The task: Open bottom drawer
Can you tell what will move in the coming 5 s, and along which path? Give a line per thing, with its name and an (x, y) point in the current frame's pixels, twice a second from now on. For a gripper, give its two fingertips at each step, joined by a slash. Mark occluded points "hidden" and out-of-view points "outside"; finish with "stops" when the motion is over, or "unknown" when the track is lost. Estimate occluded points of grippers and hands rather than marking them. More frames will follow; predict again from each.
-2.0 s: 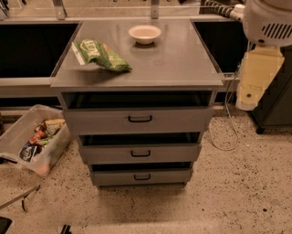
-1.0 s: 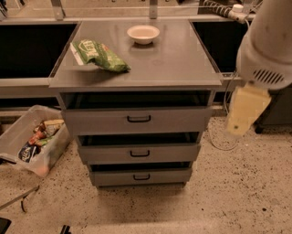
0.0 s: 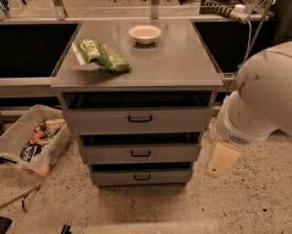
robot gripper with yellow fingers: (210, 176)/(221, 112) (199, 193)/(213, 125) (188, 211)/(204, 148) (183, 214)/(201, 158) (182, 221)/(196, 166) (180, 222)/(193, 168) (174, 223)/(183, 172) (171, 219)/(175, 174) (166, 226)/(169, 183) (163, 228)/(167, 185) (156, 227)/(162, 187)

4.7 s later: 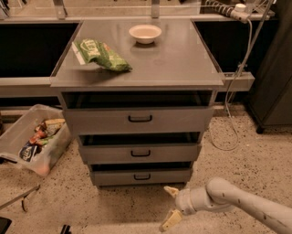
robot gripper with yellow fingers: (161, 230)/(165, 187) (154, 226)/(161, 187) (150, 217)/(165, 182) (150, 215)/(164, 180) (146, 208)/(159, 173) (143, 201)/(155, 166) (146, 198)/(159, 165) (149, 194)/(163, 165) (147, 191)/(161, 163) (145, 187)/(159, 161) (144, 189)/(158, 161)

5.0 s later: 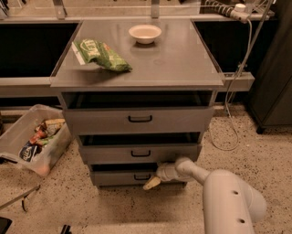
gray drawer with black handle: (141, 172) (141, 173) (141, 173) (141, 174) (141, 176) (141, 178) (141, 181) (141, 185) (141, 188) (141, 189) (141, 192)
robot gripper with yellow fingers: (144, 189)/(158, 161) (145, 191)/(159, 163) (145, 192)/(160, 163) (145, 193)/(160, 165) (145, 196)/(161, 167) (146, 200)/(162, 171) (146, 207)/(162, 177) (147, 215)/(164, 184) (147, 221)/(164, 189) (147, 224)/(165, 192) (147, 228)/(165, 196)

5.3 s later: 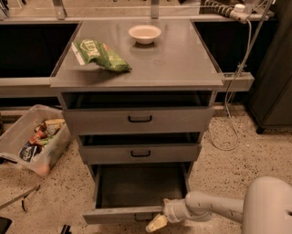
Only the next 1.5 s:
robot gripper with yellow fingers: (147, 230)/(165, 199) (147, 232)/(165, 202) (147, 232)/(165, 205) (147, 232)/(165, 207)

